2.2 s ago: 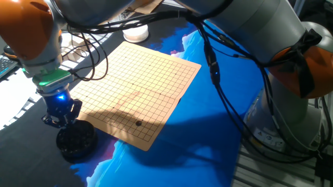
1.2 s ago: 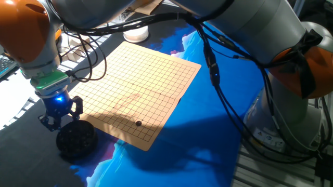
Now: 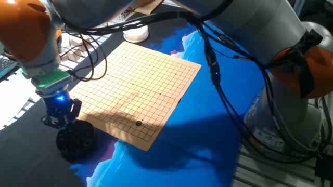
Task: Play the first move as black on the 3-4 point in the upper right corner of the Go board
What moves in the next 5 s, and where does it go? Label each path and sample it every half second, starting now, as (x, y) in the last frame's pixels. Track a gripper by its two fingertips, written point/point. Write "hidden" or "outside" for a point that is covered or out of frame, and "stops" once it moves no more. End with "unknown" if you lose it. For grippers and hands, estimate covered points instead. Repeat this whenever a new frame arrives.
gripper: (67, 131)/(71, 128) (65, 130)/(68, 129) (65, 130)/(68, 129) (65, 130)/(68, 129) (68, 131)/(70, 129) (74, 135)/(76, 133) (76, 140)/(79, 138) (73, 139)/(81, 135) (73, 132)/(81, 128) (73, 129)/(81, 125) (73, 128)/(81, 124)

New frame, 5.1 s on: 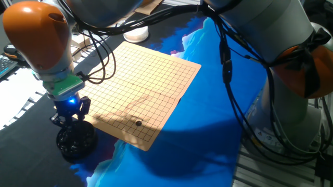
gripper: (73, 128)/(81, 124) (76, 128)/(79, 126) (76, 127)/(78, 126) (75, 127)/(78, 125) (70, 129)/(79, 124) (66, 129)/(79, 122) (68, 128)/(76, 123) stops

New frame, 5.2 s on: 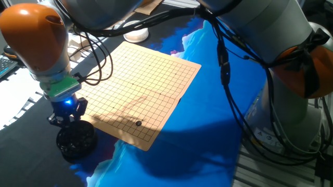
black Go stone: (73, 128) (73, 128) (74, 127) (74, 125) (76, 121) (79, 118) (79, 118) (78, 118) (78, 118) (78, 118) (77, 116)
gripper: (70, 128)/(77, 124) (73, 126)/(75, 125) (74, 125)/(75, 124) (74, 124)/(75, 123) (75, 119)/(76, 119) (78, 116)/(79, 115) stops

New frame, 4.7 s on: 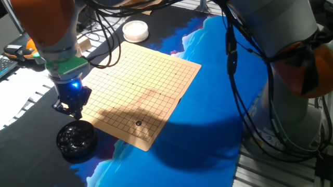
black Go stone: (78, 118) (76, 114) (72, 109) (71, 109) (70, 108) (70, 106) (70, 101) (71, 99) (73, 98) stops
gripper: (77, 117)/(78, 116) (76, 113)/(77, 112) (70, 108)/(72, 107) (69, 108)/(71, 107) (69, 108)/(70, 107) (69, 104)/(70, 103) (69, 100)/(70, 99) (70, 98)/(71, 97) (72, 97)/(73, 97) stops

